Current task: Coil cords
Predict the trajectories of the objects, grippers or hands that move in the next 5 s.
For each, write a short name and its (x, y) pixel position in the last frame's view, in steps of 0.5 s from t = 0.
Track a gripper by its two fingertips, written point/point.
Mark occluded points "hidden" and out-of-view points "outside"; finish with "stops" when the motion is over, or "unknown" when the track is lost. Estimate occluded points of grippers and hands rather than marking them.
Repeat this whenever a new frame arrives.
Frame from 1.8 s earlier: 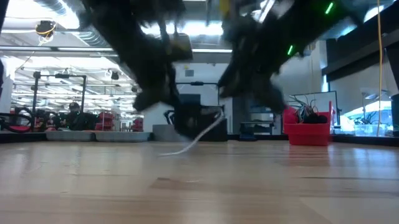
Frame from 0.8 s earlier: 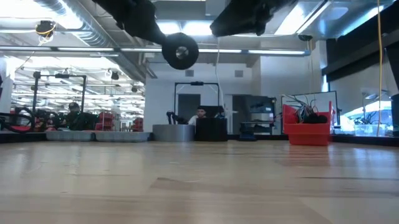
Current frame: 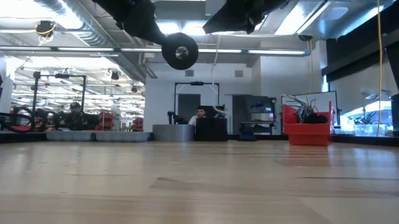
black spool: (180, 51) (187, 42) (183, 48) (179, 54) (172, 60) (160, 41) (160, 40) (161, 40) stops
white cord: (214, 67) (189, 84) (191, 90) (193, 95) (201, 97) (210, 103) (221, 120) (220, 123) (217, 121) stops
robot's left gripper: (167, 43)/(167, 43) (173, 36)/(173, 36) (173, 30)/(173, 30) (165, 50)/(165, 50) (162, 52)/(162, 52) (147, 35)/(148, 35) (148, 33)/(148, 33) (147, 33)/(147, 34) (151, 31)/(151, 31) stops
robot's right gripper: (204, 22)/(204, 22) (180, 26)/(180, 26) (234, 60)/(234, 60) (202, 4)/(202, 4) (185, 45)/(185, 45) (237, 112)/(237, 112) (244, 102)/(245, 101) (201, 63)/(202, 66) (175, 60)/(178, 62) (181, 57)/(181, 57) (188, 57)/(189, 57)

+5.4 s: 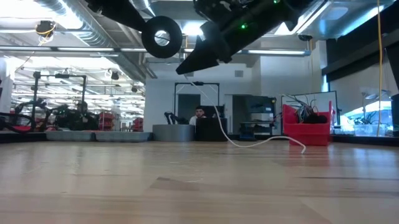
black spool: (162, 37) (164, 39) (163, 41) (157, 45) (150, 48) (149, 45) (148, 41) (143, 43) (141, 44) (144, 40) (150, 33)
white cord: (219, 118) (210, 117) (208, 111) (218, 96) (228, 81) (232, 87) (235, 94) (229, 100) (222, 106) (220, 119) (218, 137)
robot's left gripper: (151, 31)/(151, 31) (150, 31)/(150, 31) (159, 29)/(159, 29) (153, 18)/(153, 18) (140, 40)/(140, 40) (144, 35)/(144, 35) (144, 25)/(144, 25) (134, 36)/(134, 36) (133, 37)/(133, 37) (133, 37)/(133, 37) (141, 28)/(141, 28)
robot's right gripper: (178, 64)/(182, 64) (186, 47)/(186, 47) (170, 11)/(170, 11) (216, 69)/(216, 68) (211, 7)/(211, 7) (191, 37)/(191, 37) (245, 84)/(245, 84) (244, 89)/(246, 87) (225, 80)/(225, 82) (205, 59)/(204, 65) (159, 63)/(162, 68)

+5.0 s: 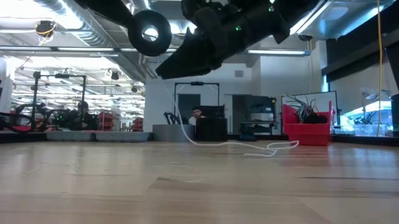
black spool: (150, 33) (150, 40) (150, 47) (156, 31) (138, 49) (147, 46) (148, 37) (149, 28) (151, 19) (148, 22) (155, 30)
white cord: (218, 137) (221, 132) (224, 128) (231, 135) (248, 118) (217, 128) (216, 131) (216, 134) (215, 137) (227, 132) (229, 131)
robot's left gripper: (141, 28)/(141, 28) (141, 28)/(141, 28) (139, 41)/(139, 40) (147, 20)/(147, 20) (130, 39)/(130, 39) (135, 39)/(136, 39) (143, 11)/(143, 11) (138, 14)/(138, 14) (141, 13)/(141, 12) (140, 13)/(140, 13) (144, 27)/(144, 27)
robot's right gripper: (159, 63)/(162, 68) (159, 65)/(160, 65) (173, 20)/(173, 20) (204, 79)/(204, 79) (233, 46)/(234, 46) (204, 11)/(203, 12) (236, 71)/(237, 69) (234, 64)/(232, 67) (168, 58)/(172, 59) (178, 60)/(178, 59) outside

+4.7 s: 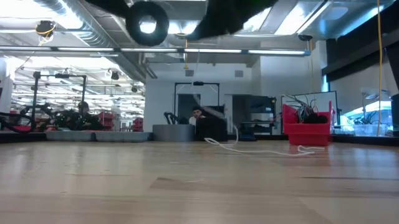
black spool: (147, 24) (160, 35) (156, 14) (151, 37) (149, 48) (149, 42) (149, 39) (151, 26) (151, 23) (152, 24) (166, 17)
white cord: (232, 131) (228, 131) (244, 129) (244, 127) (239, 130) (230, 136) (226, 136) (229, 136) (230, 135) (232, 129) (228, 130)
robot's left gripper: (138, 16)/(138, 16) (147, 29)/(147, 29) (144, 7)/(144, 7) (131, 41)/(131, 41) (138, 42)/(139, 42) (140, 33)/(140, 33) (139, 31)/(139, 31) (142, 17)/(142, 17) (141, 16)/(141, 16) (141, 17)/(141, 17) (155, 11)/(155, 11)
robot's right gripper: (188, 35)/(188, 35) (169, 8)/(169, 8) (222, 71)/(222, 70) (210, 22)/(210, 22) (177, 10)/(177, 11) (223, 71)/(224, 69) (216, 48)/(217, 47) (181, 38)/(183, 39) (172, 24)/(174, 27) (173, 17)/(174, 17) (164, 0)/(164, 1)

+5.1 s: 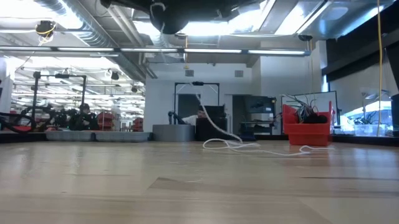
black spool: (170, 15) (166, 22) (163, 29) (160, 36) (153, 37) (147, 37) (144, 37) (145, 38) (154, 36) (152, 33) (137, 41)
white cord: (228, 131) (227, 133) (225, 135) (224, 137) (219, 138) (214, 139) (212, 139) (214, 133) (212, 133) (223, 135) (238, 126)
robot's left gripper: (156, 9)/(156, 9) (142, 8)/(142, 8) (145, 28)/(145, 28) (148, 31)/(148, 31) (140, 26)/(140, 26) (135, 30)/(135, 30) (135, 30)/(135, 30) (134, 32)/(134, 32) (146, 33)/(146, 33) (139, 14)/(139, 14) (126, 33)/(126, 33)
robot's right gripper: (163, 9)/(164, 9) (210, 40)/(210, 40) outside (198, 70)/(198, 70) (235, 63)/(236, 61) (187, 40)/(190, 40) (166, 74)/(169, 73) (188, 59)/(188, 59) (159, 8)/(159, 8) (223, 77)/(223, 77) (222, 22)/(222, 22)

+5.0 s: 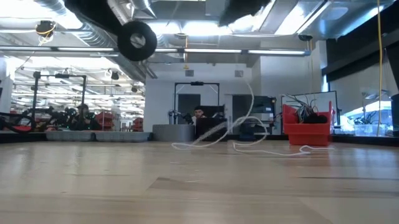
black spool: (137, 41) (146, 61) (145, 58) (142, 64) stops
white cord: (238, 126) (236, 124) (240, 134) (247, 129) (253, 124) (250, 129) (244, 138) (232, 141) stops
robot's left gripper: (126, 33)/(126, 33) (136, 53)/(136, 53) (135, 50)/(135, 50) (128, 56)/(128, 56) stops
robot's right gripper: (222, 22)/(222, 22) outside (237, 95)/(237, 95) (246, 24)/(247, 24) outside (192, 8)/(191, 8) (218, 77)/(218, 75) (232, 85)/(231, 80) (187, 51)/(188, 47) (181, 44)/(182, 42) (192, 77)/(194, 78)

